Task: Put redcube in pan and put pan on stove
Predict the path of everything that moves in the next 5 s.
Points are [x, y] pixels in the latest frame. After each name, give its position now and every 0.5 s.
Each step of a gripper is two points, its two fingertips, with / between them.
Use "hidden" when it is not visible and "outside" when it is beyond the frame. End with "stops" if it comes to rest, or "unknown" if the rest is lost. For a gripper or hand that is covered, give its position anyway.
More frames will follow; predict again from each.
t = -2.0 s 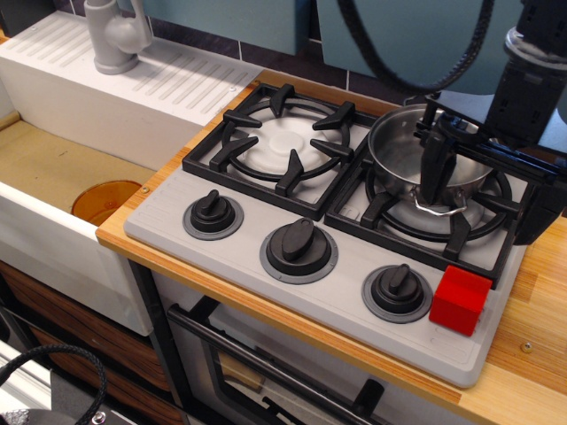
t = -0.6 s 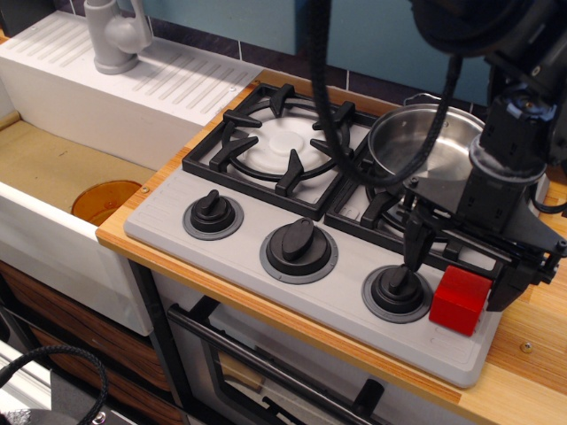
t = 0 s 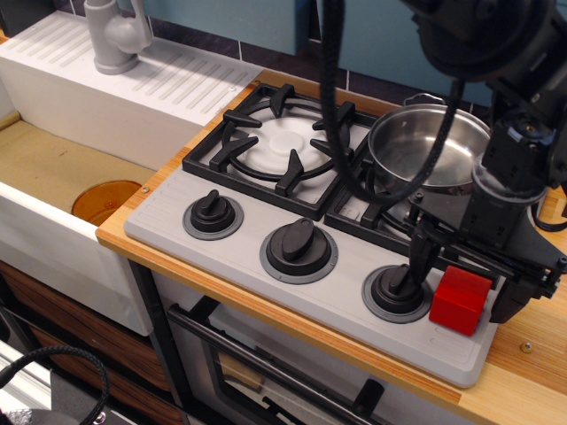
red cube: [460, 300] [453, 303] [453, 272] [466, 188] [466, 129] [458, 137] [453, 155] [455, 156] stops
black robot gripper: [416, 282]/[498, 322] [421, 291]/[481, 325] [421, 259]/[480, 293] [435, 173]/[492, 207] [441, 120]/[492, 149] [436, 107]/[488, 136] [422, 102]/[478, 133] [401, 95]/[458, 127] [380, 88]/[437, 121] [361, 101]/[417, 135] [345, 128]/[399, 162]

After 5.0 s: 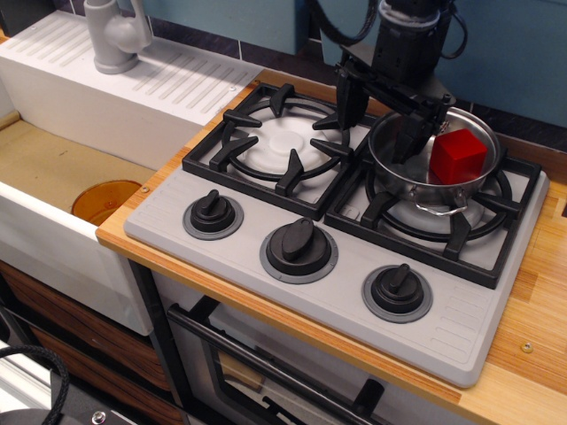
red cube: [458, 158] [458, 158] [459, 158] [461, 160] [467, 178] [480, 198] [476, 164] [439, 120] [395, 114] [351, 113] [307, 112]
steel pan with two handles: [432, 157] [432, 157] [433, 157] [434, 160] [441, 174] [454, 190] [447, 154] [410, 111] [368, 106] [324, 104] [281, 102]
black robot gripper: [345, 128]/[399, 162] [352, 137]/[406, 171] [359, 146]/[402, 172] [365, 155]/[384, 165] [372, 159]/[388, 169] [385, 163]/[401, 172] [380, 127]/[396, 135] [347, 86]/[361, 94] [309, 80]/[323, 89] [272, 79]/[285, 88] [234, 78]/[247, 87]

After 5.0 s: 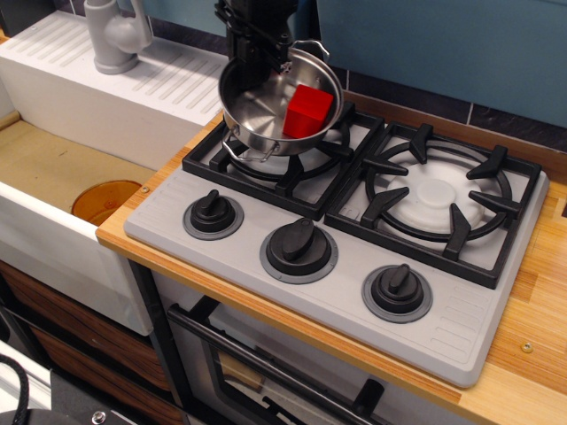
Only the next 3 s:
red cube: [307, 112] [299, 115] [294, 117] stops
steel pan with two handles: [281, 102] [272, 107] [268, 112] stops
black robot gripper: [234, 78]/[247, 87] [231, 90]/[245, 99] [221, 94]/[245, 110] [222, 64]/[252, 87] [224, 33]/[259, 63] [244, 20]/[283, 49] [262, 19]/[305, 44]

